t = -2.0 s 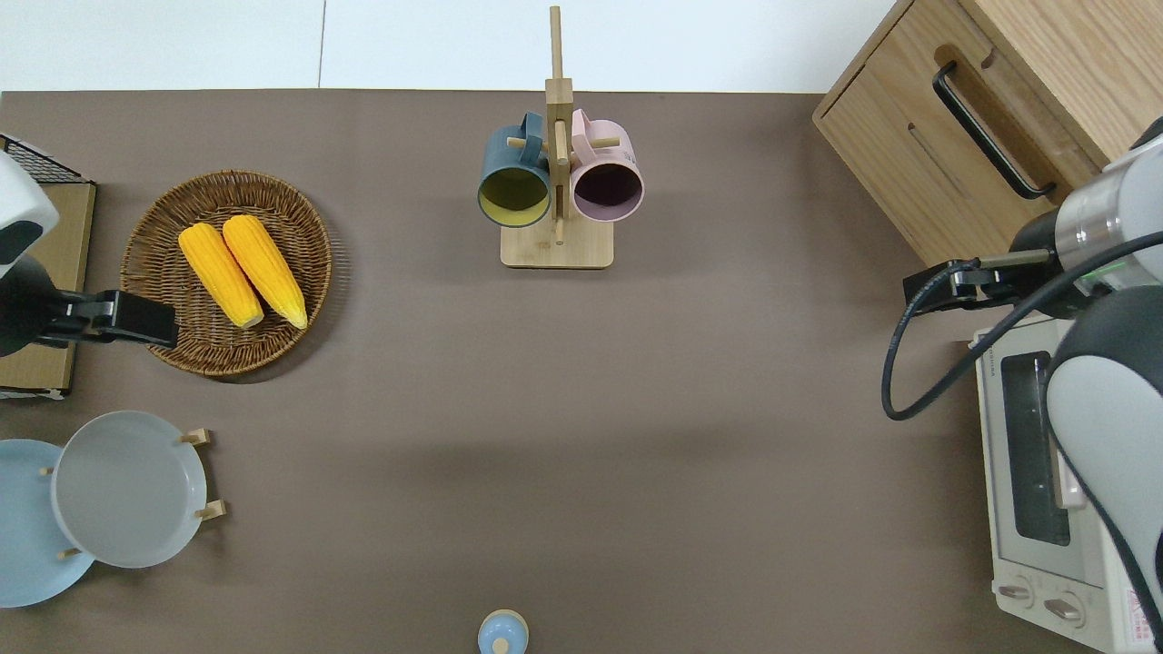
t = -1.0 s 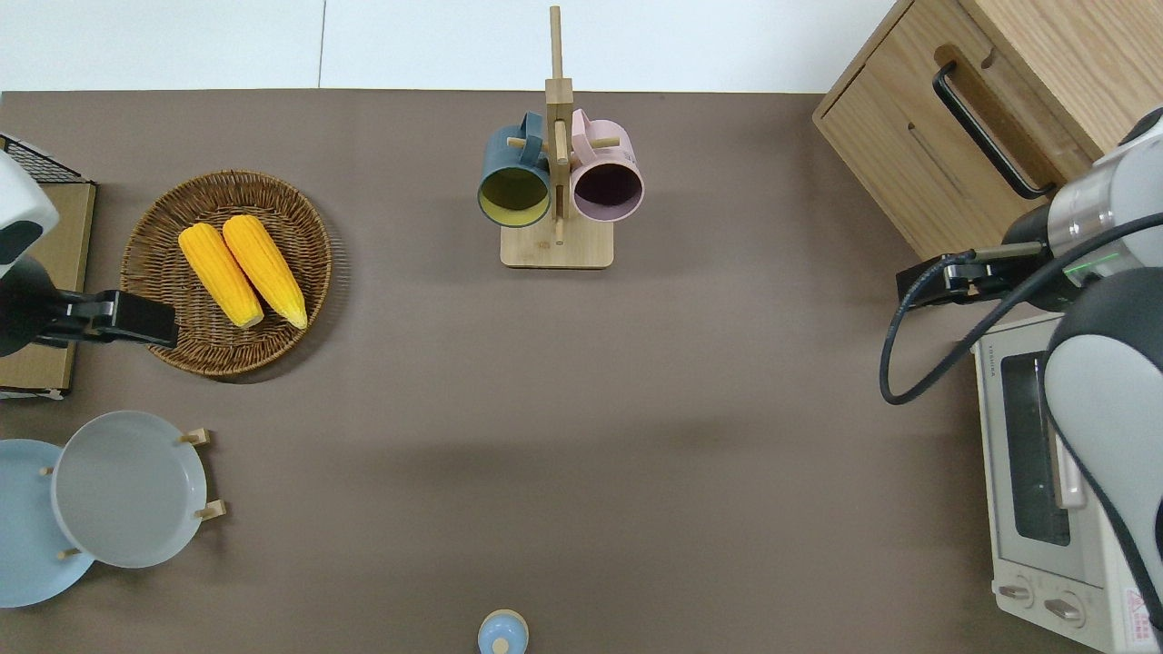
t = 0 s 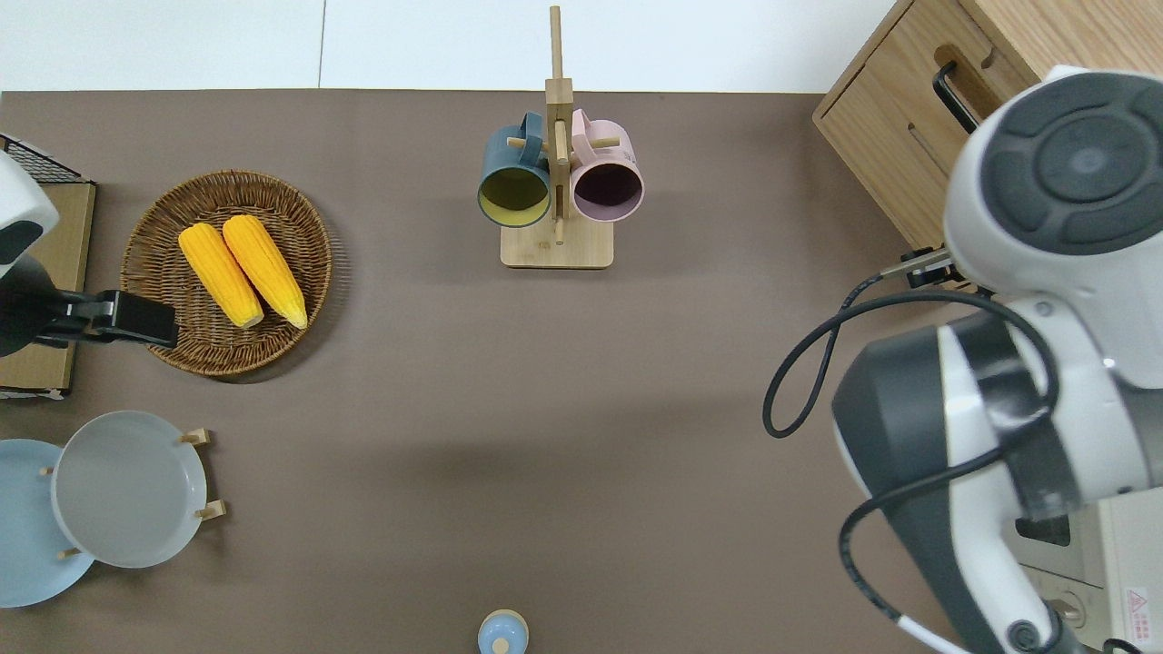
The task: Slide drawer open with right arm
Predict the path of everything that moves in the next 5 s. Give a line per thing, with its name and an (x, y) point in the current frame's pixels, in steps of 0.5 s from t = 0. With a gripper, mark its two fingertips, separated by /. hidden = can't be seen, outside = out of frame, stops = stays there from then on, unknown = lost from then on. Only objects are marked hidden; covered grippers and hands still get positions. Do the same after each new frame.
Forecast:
robot's right gripper: (1066, 235)/(952, 270) (1060, 178)/(955, 233) (1034, 135)/(953, 197) (1017, 120)/(948, 175) (994, 117)/(937, 165) (1002, 105)/(951, 149) (1013, 103)/(958, 143) (1020, 99)/(964, 138) (1015, 99)/(987, 119) (1003, 107)/(991, 115) (999, 109)/(988, 117)

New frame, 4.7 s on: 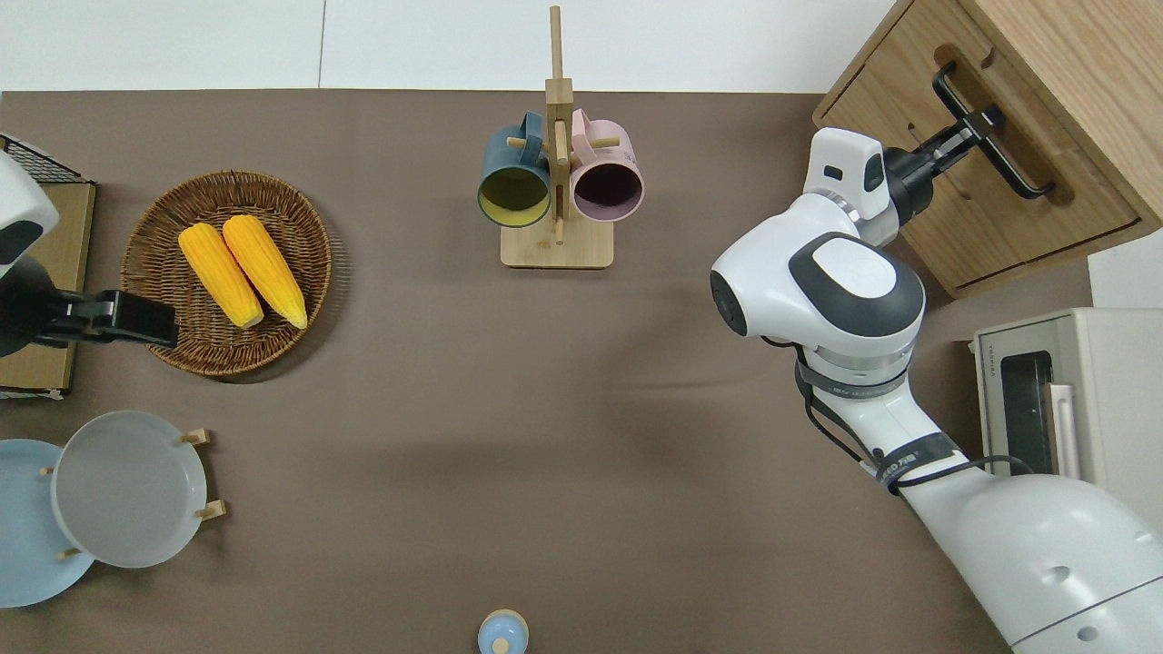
wooden drawer with black handle: (1096, 69) (1067, 89) (1013, 126) (958, 165) (937, 179) (919, 192) stops
small green packet: hidden (1021, 145) (970, 182) (914, 221) (891, 238) (871, 253) stops
robot's right gripper: (1003, 107)/(991, 115) (977, 124)/(966, 132) (918, 165)/(909, 172) (856, 208)/(848, 214) (805, 243)/(798, 248) (803, 248)/(796, 253) (798, 247)/(783, 260) (791, 248)/(760, 274) (783, 255)/(748, 281) (748, 290)/(703, 314) (787, 334)/(707, 355)

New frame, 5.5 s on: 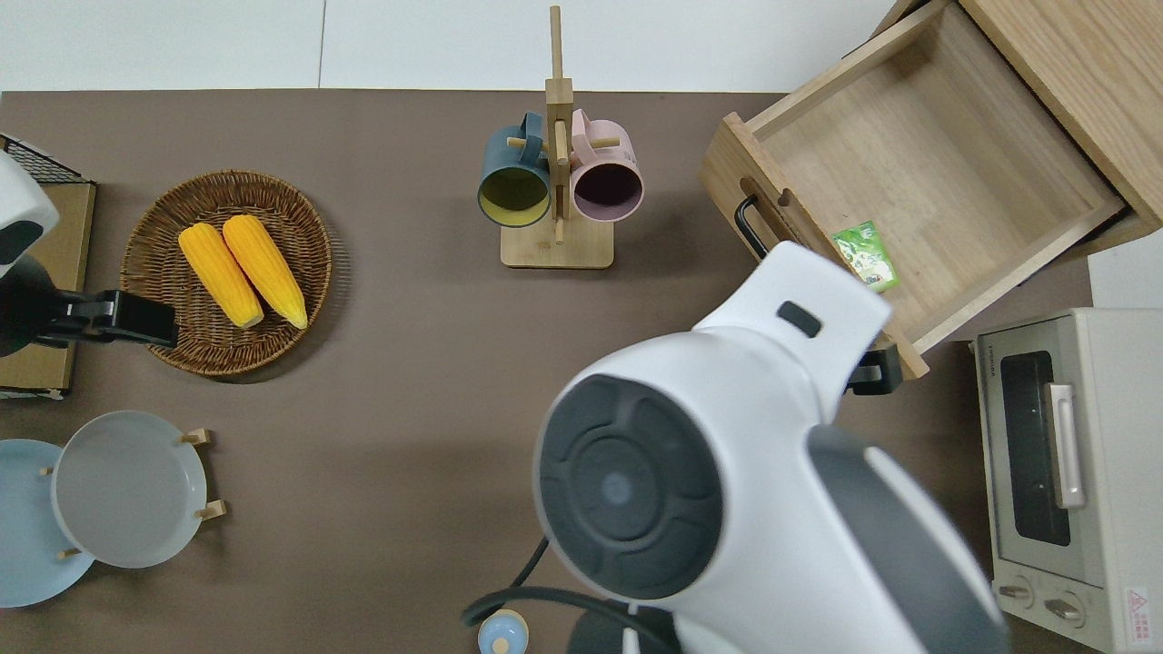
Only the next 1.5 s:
robot's right gripper: (851, 360)/(742, 374) (975, 351)/(854, 359) (1062, 327)/(949, 341) (1094, 323)/(994, 333)

